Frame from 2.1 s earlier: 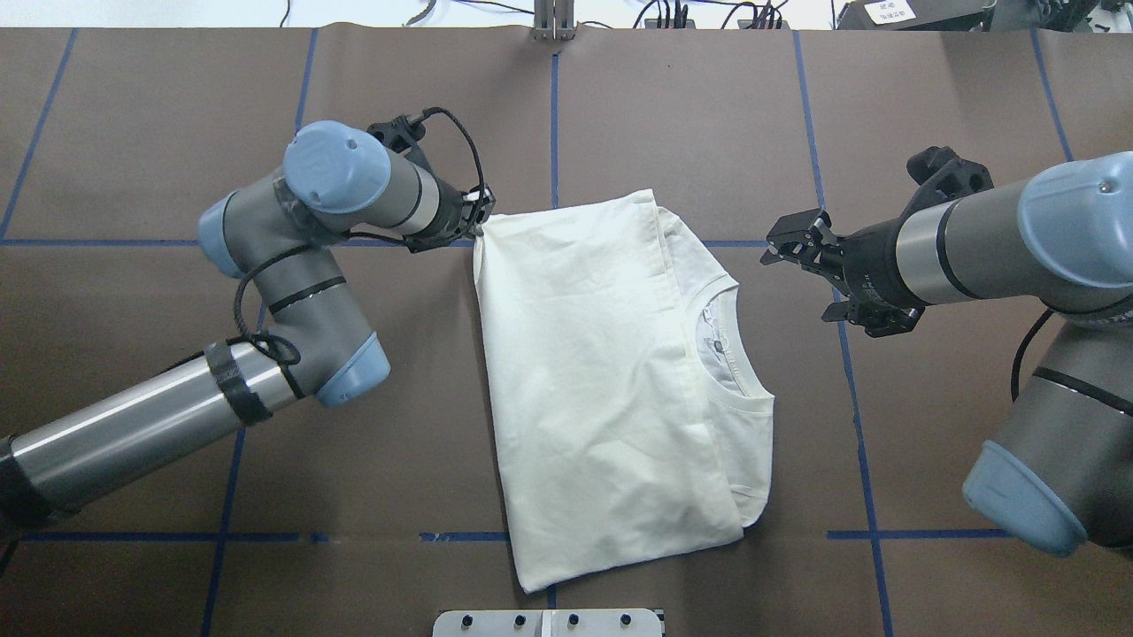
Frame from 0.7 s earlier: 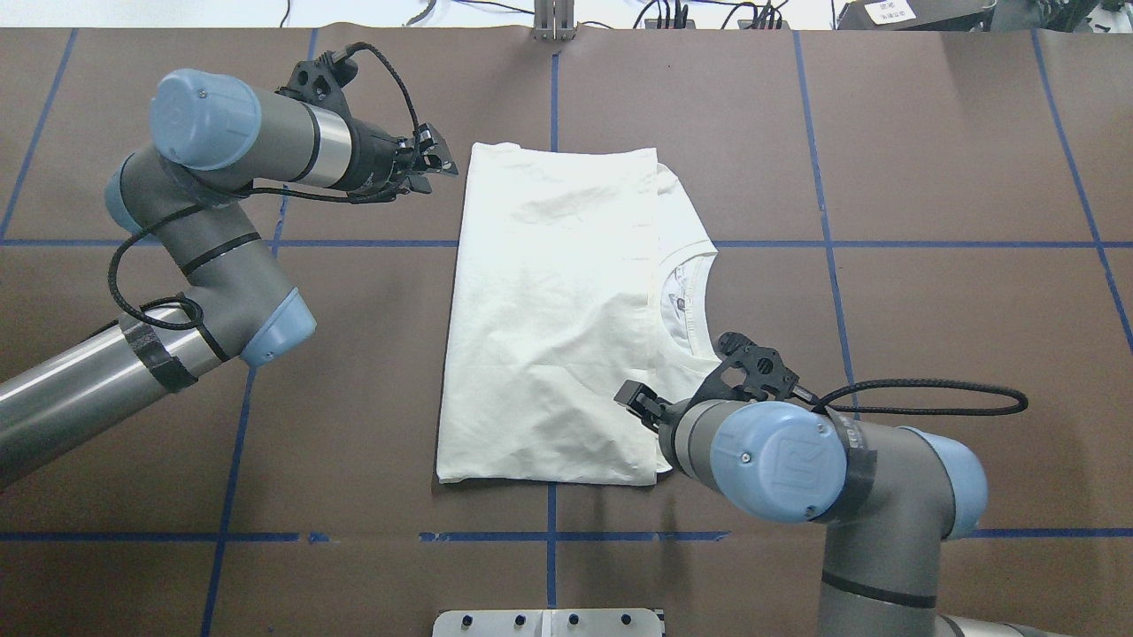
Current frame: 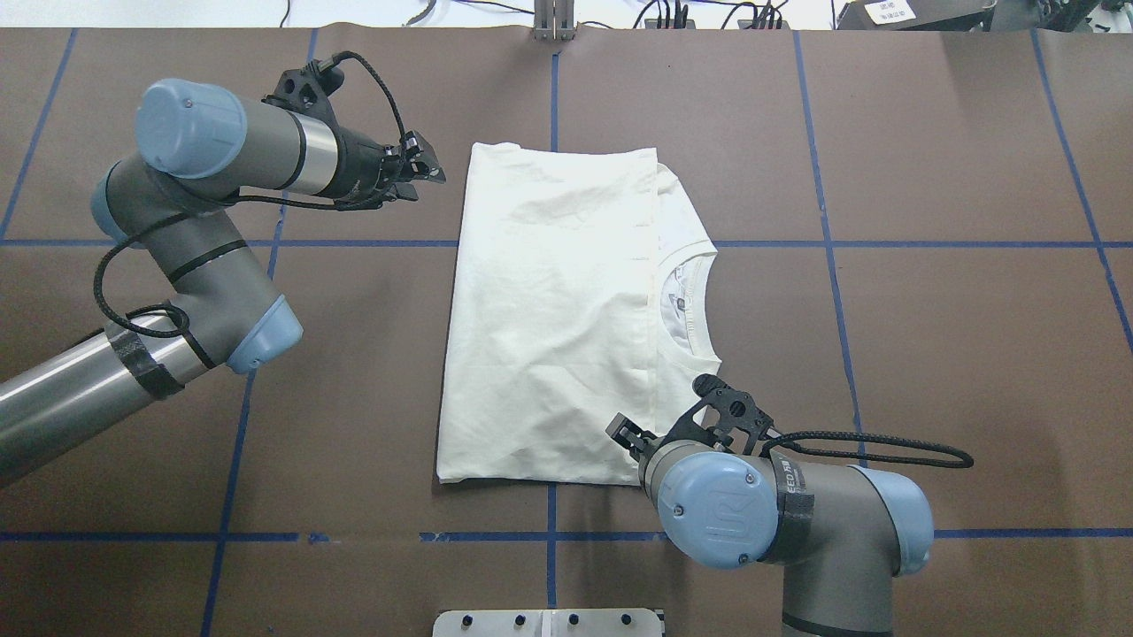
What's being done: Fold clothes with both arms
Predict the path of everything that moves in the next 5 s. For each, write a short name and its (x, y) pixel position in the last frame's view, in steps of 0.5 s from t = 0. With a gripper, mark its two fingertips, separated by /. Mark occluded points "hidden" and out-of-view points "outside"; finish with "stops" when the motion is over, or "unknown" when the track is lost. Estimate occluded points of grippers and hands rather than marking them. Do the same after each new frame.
white T-shirt: (570, 317) (570, 317) (570, 317) (570, 317) (570, 319) (572, 330) (576, 333) stops
robot's left gripper: (418, 195)/(444, 178) (417, 195)/(443, 179) (417, 195)/(443, 179) (417, 196)/(443, 179) (415, 200)/(441, 183) (416, 222)/(442, 202) (423, 370)/(448, 349) (440, 456)/(467, 436) (432, 491)/(462, 471) (442, 503)/(459, 491) (454, 498)/(455, 498)
robot's right gripper: (631, 436)/(686, 478) (631, 439)/(682, 480) (628, 443)/(674, 480) (633, 449)/(668, 477) (648, 463)/(649, 464) (643, 472)/(645, 474) stops

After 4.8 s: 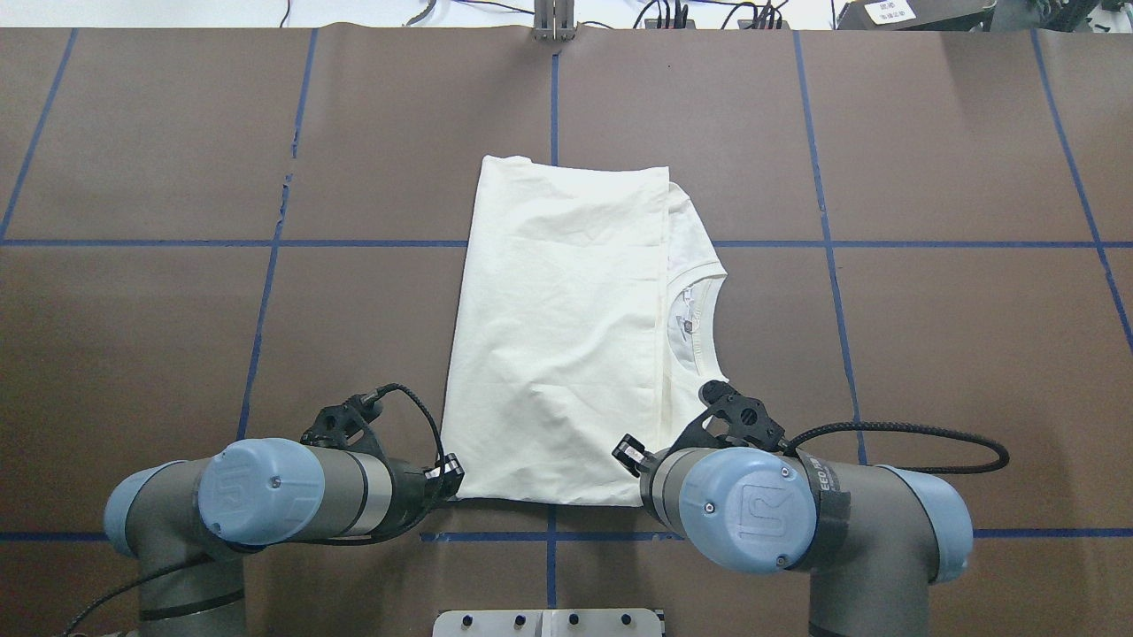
white T-shirt: (577, 334) (581, 350) (589, 383) (588, 332) (595, 327) (597, 322) (595, 313) stops
robot's left gripper: (452, 499)/(453, 498) (459, 506)/(460, 506) (462, 499)/(463, 498) (455, 364)/(456, 363) (468, 301)/(469, 300) (476, 263)/(476, 262) (480, 236)/(483, 235) (452, 224)/(475, 210) (435, 252)/(436, 252) (458, 279)/(458, 279) (504, 308)/(504, 307)
robot's right gripper: (649, 477)/(651, 479) (656, 490)/(658, 491) (681, 484)/(683, 486) (698, 369)/(700, 371) (690, 300)/(692, 301) (675, 282)/(677, 283) (669, 272)/(671, 274) (665, 265)/(671, 269) (647, 240)/(687, 271) (668, 215)/(720, 257) (679, 212)/(731, 255)

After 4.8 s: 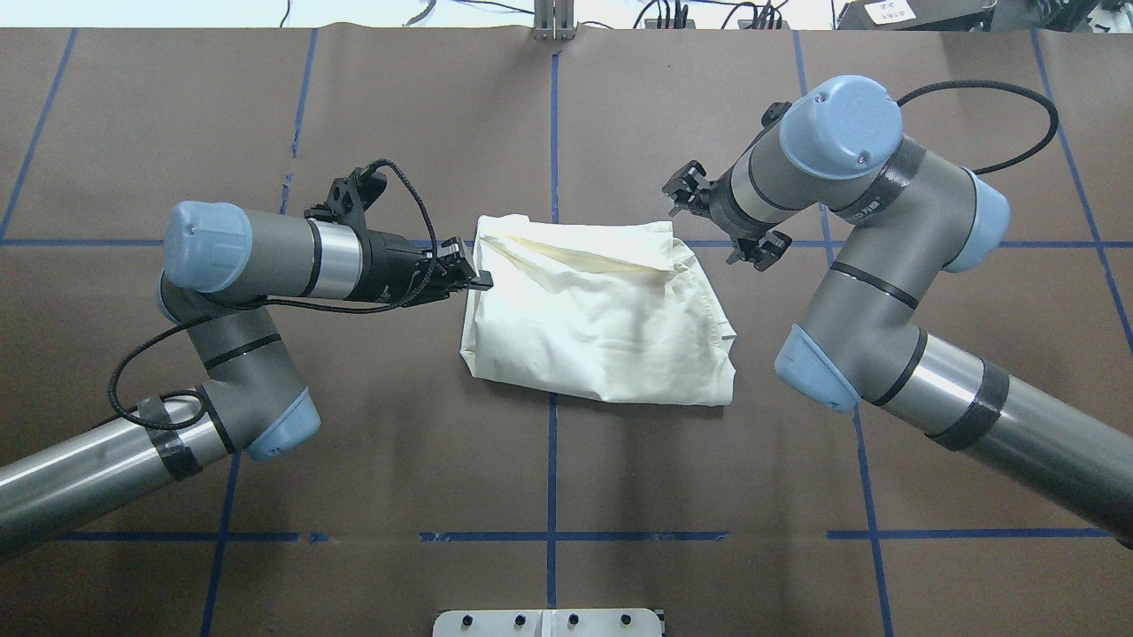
robot's left gripper: (491, 284)/(491, 283) (507, 333)/(507, 333) (492, 343)/(493, 343) (469, 341)/(469, 341) (431, 309)/(431, 309) (307, 280)/(307, 280) (69, 236)/(69, 236) outside outside outside outside
robot's right gripper: (676, 214)/(728, 256) (684, 209)/(736, 253) (689, 210)/(742, 253) (694, 204)/(747, 247) (708, 200)/(762, 243) (784, 204)/(843, 242) (973, 183)/(1042, 203) outside outside outside outside

